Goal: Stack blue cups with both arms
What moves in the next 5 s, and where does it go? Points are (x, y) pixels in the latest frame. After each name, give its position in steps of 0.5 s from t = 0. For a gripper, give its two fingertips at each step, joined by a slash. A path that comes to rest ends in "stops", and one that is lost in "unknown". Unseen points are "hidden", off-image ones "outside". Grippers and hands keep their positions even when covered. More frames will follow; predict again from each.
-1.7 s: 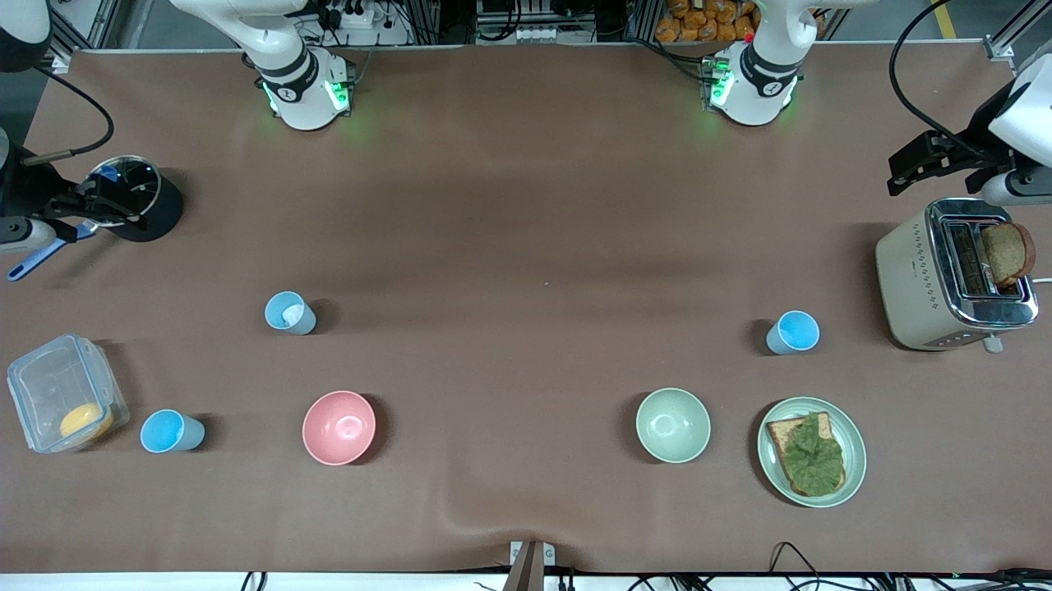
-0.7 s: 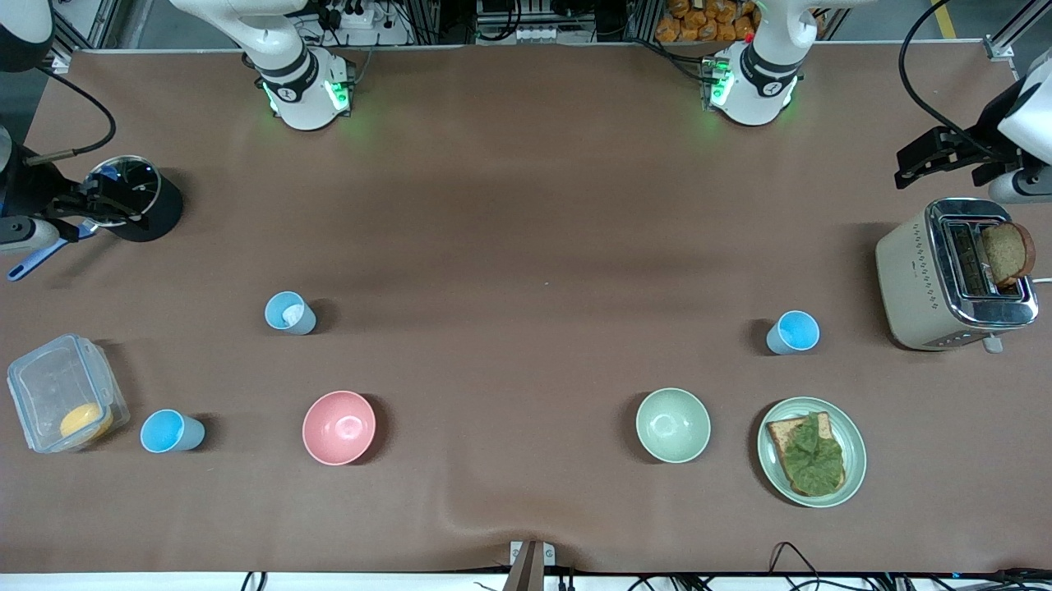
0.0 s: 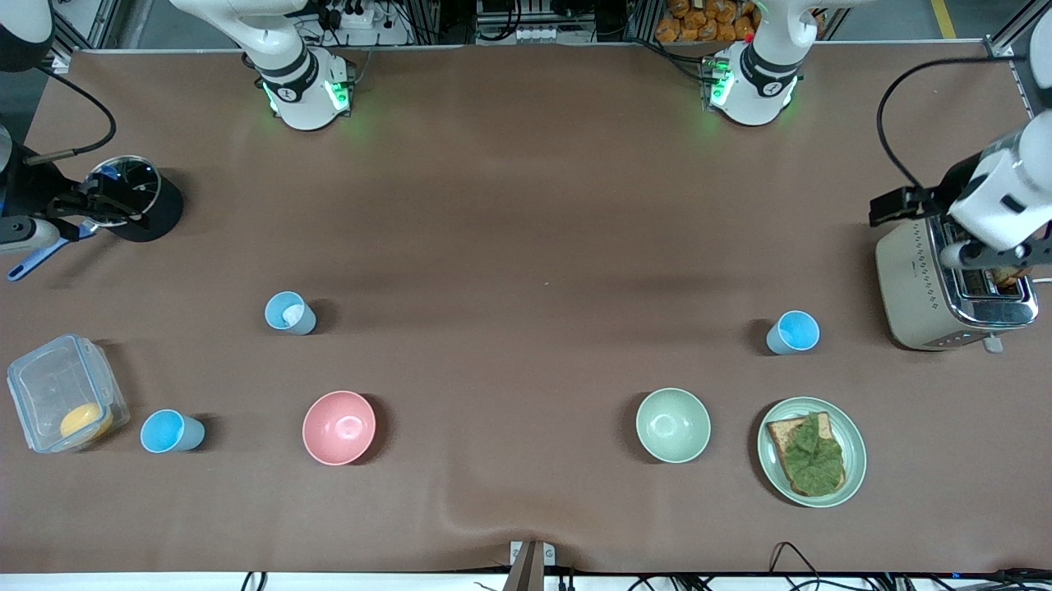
pale blue cup: (291, 314) (291, 314) (291, 314) (291, 314) (291, 314) (291, 314) (291, 314) (290, 312) (289, 308) (288, 301) (341, 279)
robot's left gripper: (874, 220)/(938, 217) (859, 252)/(919, 249) (835, 275)/(891, 272) (825, 290)/(877, 287) (811, 314)/(859, 312) (807, 332)/(855, 330) (805, 337)/(852, 336) (801, 337)/(848, 335) stops
robot's right gripper: (80, 235)/(145, 224) (80, 234)/(145, 224) (80, 234)/(145, 224) (88, 238)/(152, 227) (165, 287)/(217, 277) (205, 319)/(250, 313) (230, 311)/(271, 307) (247, 308)/(282, 305) (271, 308)/(275, 308) (273, 300)/(275, 300) (310, 284)/(312, 284)

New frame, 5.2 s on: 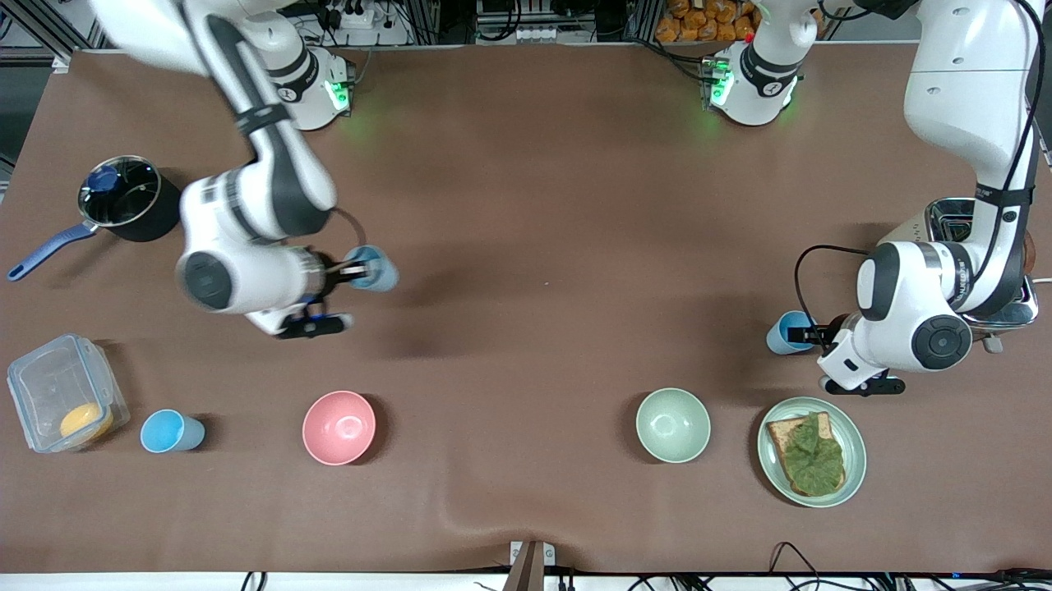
pale blue cup: (373, 269) (456, 275) (505, 280) (518, 282) stops
bright blue cup: (792, 333) (792, 333) (792, 333) (792, 333) (798, 333) (782, 330) (698, 306) (608, 278) (543, 266) (519, 268) (518, 268)
robot's left gripper: (796, 334)/(842, 333) (797, 334)/(843, 332) (795, 332)/(841, 331) (807, 331)/(826, 331) (816, 332)/(818, 332) (802, 331)/(805, 330) (712, 301)/(714, 301) (620, 267)/(623, 267) (558, 263)/(561, 263) (534, 260)/(536, 259) (534, 260)/(536, 260)
robot's right gripper: (354, 272)/(357, 272) (440, 274)/(443, 274) (497, 279)/(500, 279) (492, 286)/(515, 288) (409, 295)/(455, 297) (244, 257)/(300, 248) (109, 247)/(167, 239) (61, 238)/(122, 233) (29, 225)/(96, 218) (31, 234)/(99, 227) (36, 235)/(105, 227)

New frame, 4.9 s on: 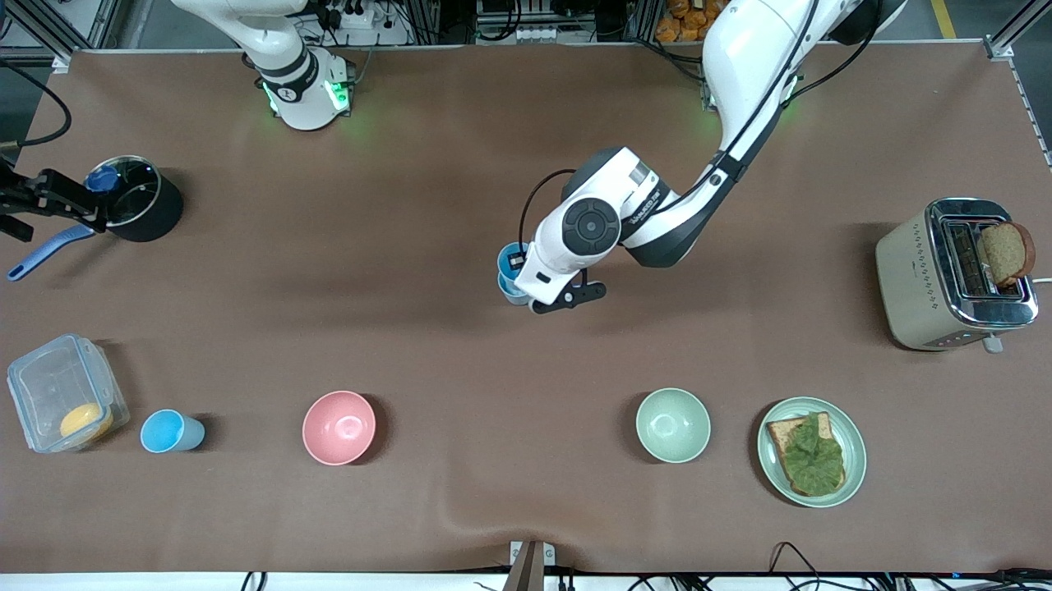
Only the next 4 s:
robot's left gripper: (534, 259)/(536, 259) (519, 274)/(546, 265) (601, 335)/(650, 317) (775, 320)/(836, 309) (911, 247)/(979, 234) (887, 201)/(958, 198) (903, 205)/(973, 203) (905, 219)/(976, 217) (906, 223)/(976, 221)

